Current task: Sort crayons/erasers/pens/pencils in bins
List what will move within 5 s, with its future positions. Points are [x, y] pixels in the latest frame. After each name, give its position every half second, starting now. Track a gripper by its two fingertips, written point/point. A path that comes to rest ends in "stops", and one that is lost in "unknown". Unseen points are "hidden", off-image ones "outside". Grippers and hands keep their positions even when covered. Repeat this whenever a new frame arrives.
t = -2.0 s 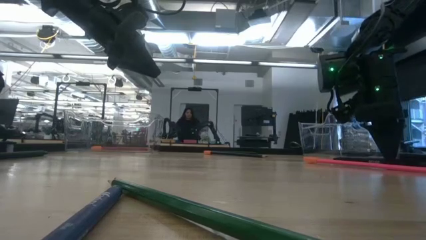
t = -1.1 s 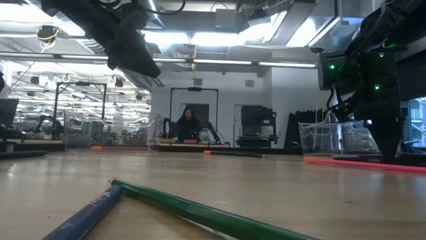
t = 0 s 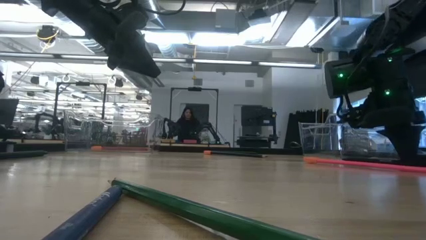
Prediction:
dark pen: [387, 161] [387, 161] [376, 153] [348, 131] [320, 110] [311, 101] [316, 99] [337, 124] [343, 145] [344, 153] [345, 153]
robot's left gripper: [157, 76]/[160, 74] [157, 76]/[160, 74] [157, 76]/[160, 74] [157, 76]/[159, 74] [157, 76]/[159, 74] [157, 76]/[159, 74] [174, 39]/[175, 37] [180, 21]/[181, 20] [182, 23]/[183, 22] [148, 58]/[151, 55] [113, 74]/[118, 72]
robot's right gripper: [419, 171]/[421, 170] [416, 169]/[417, 168] [388, 154]/[389, 154] [329, 112]/[330, 113] [323, 109]/[324, 110] [322, 110]/[324, 110] [319, 101]/[320, 101] [336, 128]/[338, 129] [335, 135]/[341, 136] [320, 116]/[326, 118] [294, 77]/[295, 81]

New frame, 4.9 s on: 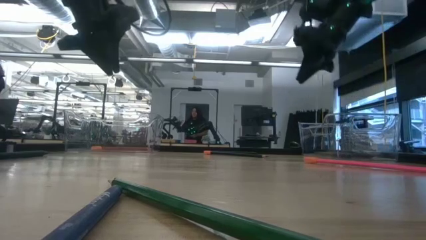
pink pencil with orange eraser: [367, 164] [367, 164] [367, 163] [366, 161] [366, 164] [348, 160] [342, 160] [345, 160] [311, 140] [261, 104] [229, 74]
robot's left gripper: [111, 74]/[116, 72] [119, 72]/[123, 70] [120, 72]/[124, 69] [120, 71]/[124, 69] [120, 71]/[124, 69] [120, 72]/[124, 69] [120, 71]/[124, 69] [120, 71]/[124, 69] [120, 72]/[124, 69] [121, 72]/[125, 69] [153, 53]/[155, 50]
robot's right gripper: [296, 80]/[298, 83] [311, 96]/[311, 101] [312, 146]/[313, 147] [308, 158]/[309, 159] [304, 152]/[305, 152] [311, 163]/[311, 162] [310, 164]/[309, 163] [309, 164]/[309, 163] [268, 136]/[268, 136] [221, 84]/[222, 85] [201, 43]/[202, 45]

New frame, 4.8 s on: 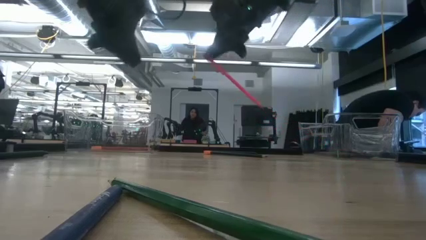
pink pencil with orange eraser: [235, 82] [220, 63] [204, 43] [192, 28] [192, 28] [192, 28] [188, 28] [167, 39] [131, 82] [122, 115] [117, 133]
robot's left gripper: [135, 65]/[139, 63] [167, 40]/[169, 37] [182, 25]/[184, 22] [184, 25]/[186, 21] [190, 11]/[192, 8] [191, 10]/[191, 10] [191, 10]/[191, 10] [167, 27]/[167, 27] [137, 80]/[137, 80] [127, 116]/[127, 116] [122, 131]/[122, 132]
robot's right gripper: [206, 57]/[207, 59] [198, 31]/[199, 33] outside/[183, 1] outside outside outside outside outside [237, 15]/[236, 22] stops

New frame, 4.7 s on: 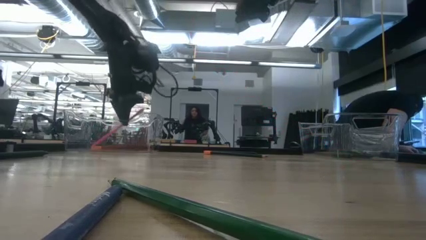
pink pencil with orange eraser: [118, 128] [117, 136] [116, 144] stops
dark pen: [20, 155] [20, 155] [20, 155] [20, 155] [20, 155] [20, 155] [20, 155] [18, 155] [18, 155] [26, 151] [61, 135]
robot's left gripper: [125, 125]/[125, 125] [124, 131]/[125, 132] [121, 115]/[124, 116] [78, 93]/[84, 93] [59, 94]/[66, 95] [40, 132]/[48, 133] [30, 147]/[39, 148] [22, 155]/[31, 156] [24, 156]/[27, 157] [31, 154]/[32, 154] [78, 136]/[79, 136]
robot's right gripper: [237, 15]/[236, 22] [237, 15]/[236, 22] [239, 18]/[239, 25] [242, 33]/[242, 39] [245, 44]/[244, 49] stops

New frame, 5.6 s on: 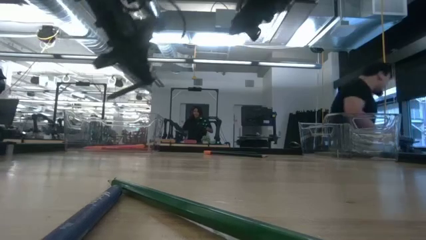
dark pen: [131, 88] [165, 58] [167, 57] [169, 56] [171, 58] [172, 61] [221, 66] [269, 71] [317, 75] [327, 109] [329, 139]
robot's left gripper: [148, 81]/[149, 81] [178, 47]/[178, 46] [185, 38]/[186, 38] [185, 38]/[186, 38] [185, 39]/[186, 38] [185, 38]/[186, 37] [179, 37]/[183, 32] [169, 19]/[172, 14] [175, 28]/[178, 24] stops
robot's right gripper: [232, 24]/[229, 33] [208, 42]/[207, 51] [189, 53]/[190, 63] [166, 48]/[168, 57] [162, 49]/[163, 53] [164, 51]/[164, 53] [175, 55]/[175, 57] [234, 55]/[234, 56] [308, 80]/[310, 81] [330, 119]/[333, 119] [332, 134]/[335, 134]

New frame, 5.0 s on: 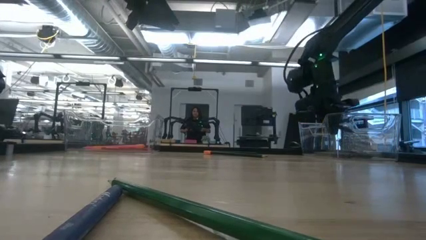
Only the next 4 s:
dark pen: [329, 139] [330, 151] stops
robot's left gripper: [175, 29]/[178, 24] [174, 29]/[178, 25] [155, 48]/[159, 44] [147, 59]/[151, 54] [153, 36]/[153, 30] [152, 33]/[150, 27] [151, 30]/[148, 24] stops
robot's right gripper: [332, 134]/[335, 134] [331, 135]/[336, 135] [312, 103]/[315, 103] [330, 37]/[321, 42] outside/[384, 14] outside outside outside outside

